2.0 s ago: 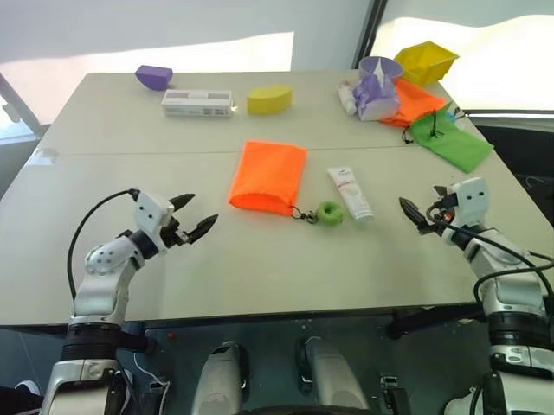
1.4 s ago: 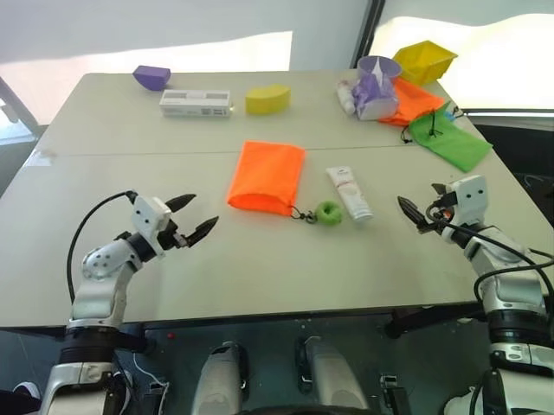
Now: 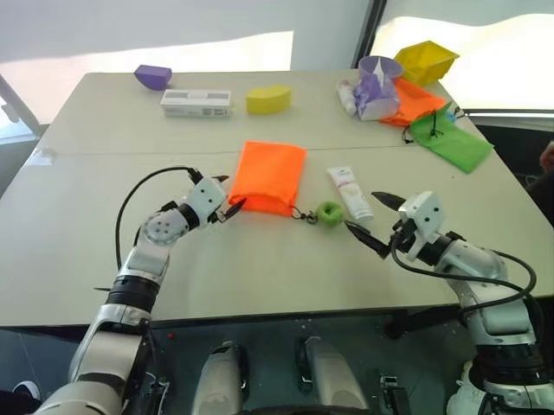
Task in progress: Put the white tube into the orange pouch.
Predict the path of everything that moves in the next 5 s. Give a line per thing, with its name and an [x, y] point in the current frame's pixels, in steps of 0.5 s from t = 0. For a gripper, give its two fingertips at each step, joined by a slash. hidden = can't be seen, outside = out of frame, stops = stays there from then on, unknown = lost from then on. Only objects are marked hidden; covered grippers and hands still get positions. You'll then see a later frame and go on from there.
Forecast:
white tube: [351, 194] [351, 194] [351, 194] [351, 194] [352, 193] [352, 192] [352, 192] [352, 192] [352, 190] [349, 189] [326, 203]
left gripper: [230, 176]/[248, 198] [240, 191]/[248, 201] [246, 197]/[252, 203] [252, 202]/[256, 205] [253, 203]/[258, 206] stops
right gripper: [344, 220]/[371, 193] [345, 218]/[370, 193] [346, 215]/[369, 194] [347, 213]/[367, 195] [350, 213]/[368, 194] [351, 211]/[368, 193] [351, 210]/[369, 193] [352, 215]/[370, 195] [357, 213]/[372, 195] [357, 213]/[370, 196] [340, 228]/[358, 209]

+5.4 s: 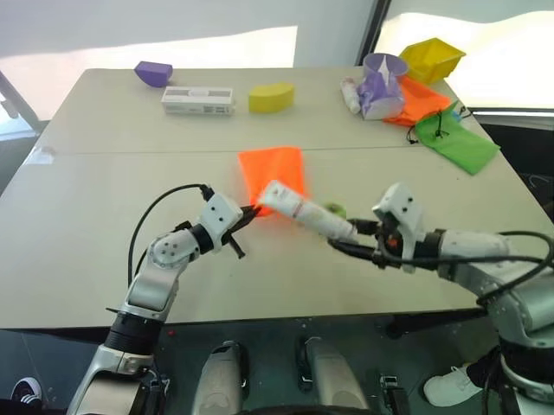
orange drawstring pouch: [274, 180] [274, 181] [272, 187] [266, 187] [266, 188] [266, 189] [262, 190] [258, 190] [255, 190] stops
white tube: [307, 214] [300, 244] [296, 235] [284, 227] [285, 225] [293, 224] [296, 228] [301, 231] [280, 225] [296, 233] [286, 226]
green apple-shaped toy: [333, 215] [330, 214] [330, 214] [322, 214] [318, 214] [318, 214] [318, 214] [318, 214] [313, 214] [313, 214] [305, 213]
left gripper: [258, 205]/[261, 207] [261, 207]/[264, 210] [258, 220]/[262, 223] [260, 220]/[264, 222] [261, 222]/[265, 225] [257, 225]/[261, 228] [258, 223]/[262, 226] stops
right gripper: [327, 240]/[347, 220] [314, 267]/[332, 248] [310, 258]/[328, 240] [294, 248]/[313, 233] [295, 243]/[315, 229] [304, 241]/[325, 227] [309, 246]/[329, 232] [315, 251]/[334, 235] [291, 243]/[312, 229] [309, 253]/[328, 238] [298, 245]/[317, 231]

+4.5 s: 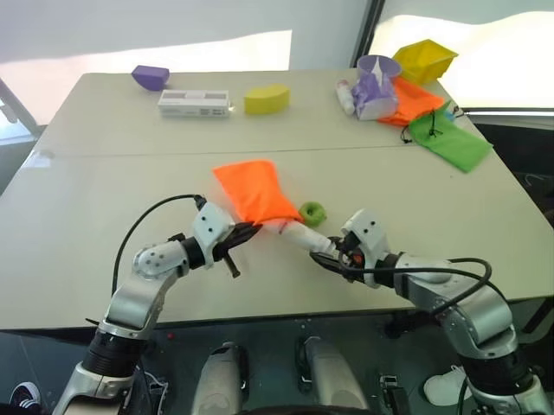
orange drawstring pouch: [255, 191] [252, 189] [249, 187] [244, 190] [234, 194] [226, 198] [220, 203] [205, 210] [200, 215] [198, 220] [190, 227]
white tube: [296, 233] [286, 226] [276, 219] [278, 217] [273, 215] [272, 215] [260, 217] [247, 216] [237, 218] [227, 222] [225, 224]
green apple-shaped toy: [313, 214] [305, 213] [298, 211] [295, 209] [287, 205] [281, 201] [274, 203] [260, 202] [255, 203] stops
left gripper: [258, 222]/[263, 225] [256, 220]/[261, 223] [254, 218]/[260, 220] [255, 220]/[260, 223] [253, 223]/[259, 226] [251, 227]/[258, 230] [244, 228]/[250, 232] [238, 230]/[244, 233] [237, 234]/[243, 238] [234, 239]/[240, 242] [231, 237]/[237, 240]
right gripper: [309, 253]/[328, 238] [298, 245]/[317, 231] [287, 237]/[306, 224] [290, 236]/[309, 223] [288, 235]/[306, 221] [289, 234]/[306, 220] [280, 234]/[295, 217] [268, 230]/[281, 212] [261, 230]/[269, 207] [252, 236]/[262, 216] [250, 237]/[261, 217]

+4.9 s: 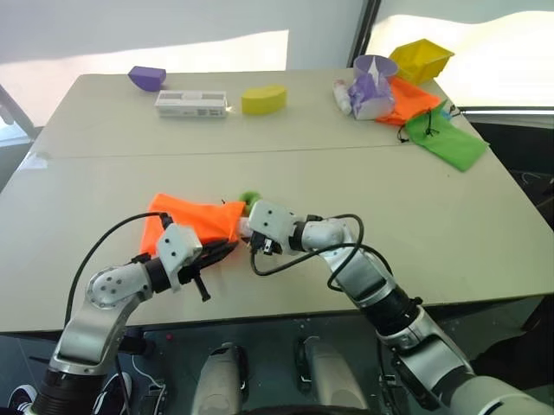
orange drawstring pouch: [190, 227] [186, 226] [185, 227] [186, 229] [188, 230] [184, 232] [177, 239] [181, 242] stops
white tube: [216, 225] [261, 219] [244, 230] [248, 239] [226, 235] [214, 237] [199, 240] [204, 242] stops
left gripper: [233, 239]/[239, 242] [223, 229]/[230, 233] [226, 236]/[232, 239] [226, 245]/[233, 248] [228, 250]/[234, 252] [227, 248]/[233, 251] [228, 246]/[235, 250] stops
right gripper: [241, 239]/[252, 218] [287, 233]/[298, 213] [268, 244]/[277, 221] [274, 249]/[280, 225] [250, 248]/[260, 224] [237, 251]/[248, 227] [222, 256]/[232, 225] [251, 253]/[259, 215] [240, 237]/[242, 197] [230, 228]/[231, 203] [223, 220]/[227, 217]

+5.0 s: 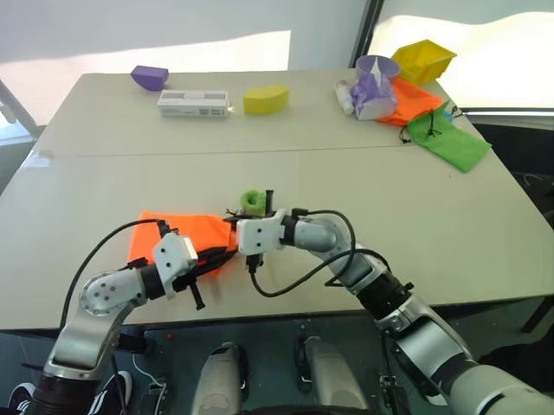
orange drawstring pouch: [182, 242] [210, 233] [227, 229] [225, 229] [224, 230] [230, 226] [245, 224] [253, 228] [260, 232] [263, 234] [263, 235]
white tube: [203, 242] [232, 249] [248, 253] [247, 254] [246, 255] [250, 254] [268, 255] [278, 261] [288, 267] [289, 267] [284, 265]
green apple-shaped toy: [254, 202] [255, 205] [256, 207] [256, 207] [255, 207] [258, 207] [275, 210] [290, 218] [304, 227] [310, 230] [309, 230]
left gripper: [232, 246]/[238, 250] [236, 231]/[241, 235] [236, 226]/[241, 230] [229, 233]/[235, 237] [228, 235]/[235, 239] [238, 228]/[243, 232] [250, 221]/[253, 226] [249, 230]/[253, 234] [248, 238]/[253, 242] [250, 241]/[255, 246] [255, 241]/[260, 246]
right gripper: [223, 220]/[227, 217] [274, 222]/[275, 219] [297, 227]/[298, 221] [274, 243]/[280, 224] [263, 247]/[272, 227] [273, 228]/[280, 215] [293, 223]/[299, 210] [303, 243]/[310, 220] [313, 262]/[322, 230] [310, 279]/[320, 246] [298, 296]/[308, 265]

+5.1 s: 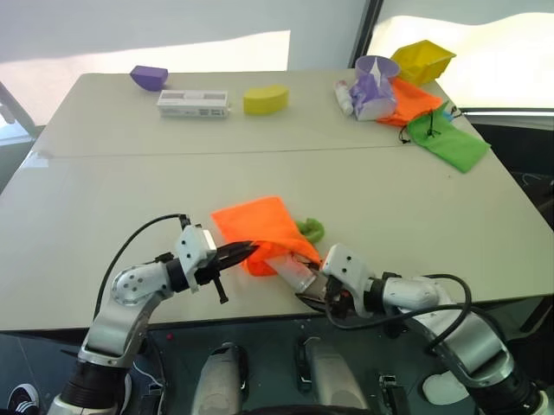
orange drawstring pouch: [263, 235] [262, 234] [258, 227] [258, 221] [264, 218] [265, 222] [262, 223] [258, 227] [254, 229] [251, 232] [249, 233]
white tube: [283, 265] [282, 261] [270, 248] [268, 240] [275, 235] [277, 229] hidden [255, 236] hidden hidden hidden
left gripper: [255, 241]/[260, 246] [254, 241]/[259, 245] [250, 239]/[257, 244] [249, 239]/[256, 242] [240, 211]/[246, 215] [258, 232]/[265, 238] [262, 234]/[268, 240] [253, 235]/[261, 241] [240, 250]/[247, 256] [225, 268]/[232, 274] [222, 274]/[229, 279]
right gripper: [295, 294]/[306, 265] [291, 285]/[307, 263] [277, 273]/[295, 253] [275, 260]/[296, 243] [284, 258]/[307, 241] [280, 249]/[304, 233] [266, 242]/[286, 228] [270, 260]/[290, 231] [281, 255]/[303, 226] [294, 242]/[317, 219] [299, 233]/[312, 223]

